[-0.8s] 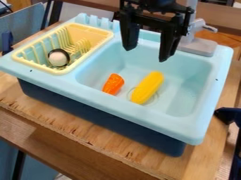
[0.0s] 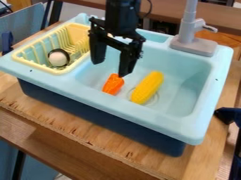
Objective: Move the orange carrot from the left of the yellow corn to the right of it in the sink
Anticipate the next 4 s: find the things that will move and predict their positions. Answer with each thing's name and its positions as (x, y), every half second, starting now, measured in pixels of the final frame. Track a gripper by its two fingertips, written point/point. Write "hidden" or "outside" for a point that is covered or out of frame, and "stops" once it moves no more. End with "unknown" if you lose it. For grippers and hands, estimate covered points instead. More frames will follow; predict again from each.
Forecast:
orange carrot: (112, 86) (113, 87) (114, 88) (113, 87) (132, 51) (153, 59) (165, 88) (165, 96) (167, 100)
black robot gripper: (98, 63)/(122, 76) (101, 75)/(124, 86) (104, 86)/(125, 95) (107, 88)/(124, 95) (127, 52)/(144, 61) (147, 60)/(167, 67) (157, 89)/(179, 94) (158, 96)/(179, 103) (160, 100)/(180, 107)

